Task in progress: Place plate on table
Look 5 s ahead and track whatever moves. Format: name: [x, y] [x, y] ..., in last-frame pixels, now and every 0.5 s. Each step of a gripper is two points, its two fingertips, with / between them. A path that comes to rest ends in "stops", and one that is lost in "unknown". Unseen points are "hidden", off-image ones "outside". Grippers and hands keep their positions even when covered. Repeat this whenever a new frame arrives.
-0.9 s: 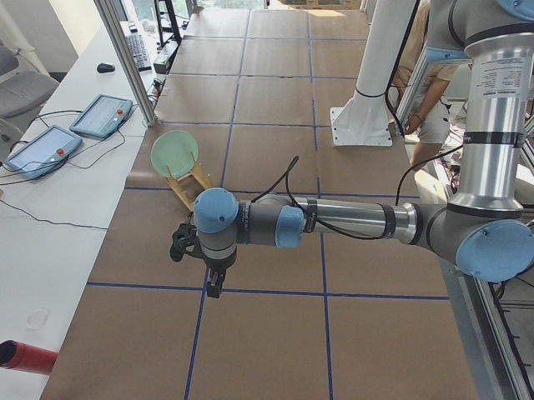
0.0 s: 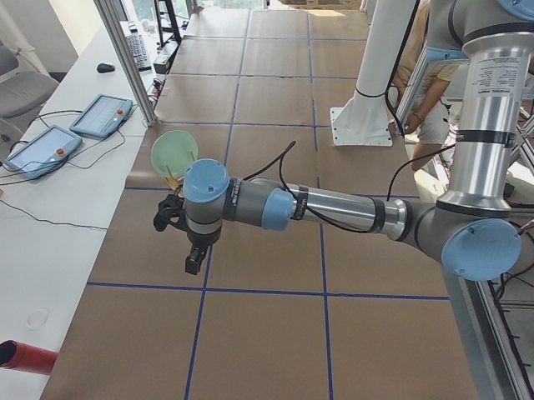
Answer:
light green plate: [174, 154] [174, 154] [174, 154] [174, 154] [174, 154] [174, 154] [174, 154] [174, 150] [175, 143] [181, 125] [195, 115]
black robot gripper: [191, 274]/[194, 267] [181, 229]/[184, 222] [172, 186]/[175, 180] [170, 166]/[172, 161] [169, 161]/[172, 156] [169, 161]/[172, 156] [167, 161]/[170, 158] [165, 155]/[168, 153] [164, 145]/[166, 143] [167, 120]/[169, 118] [179, 105]/[182, 102]

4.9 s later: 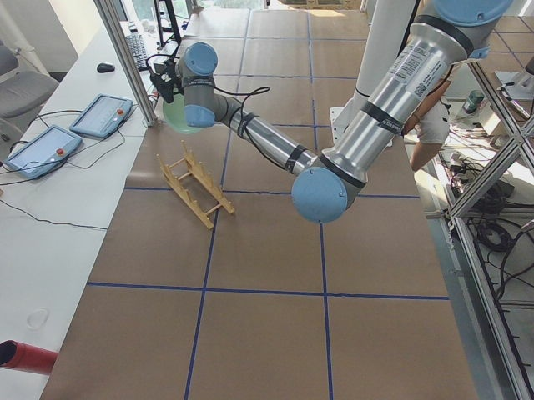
light green plate: [185, 112] [221, 125] [249, 137] [264, 148] [268, 153] stops
black robot gripper: [169, 102]/[171, 100] [209, 111]/[211, 109] [240, 121]/[242, 119] [256, 135]/[257, 133] [257, 136]/[258, 133] [253, 134]/[254, 130] [219, 169]/[221, 164] [180, 210]/[184, 204] [202, 262]/[205, 257] [216, 296]/[219, 290] [212, 293]/[215, 287]

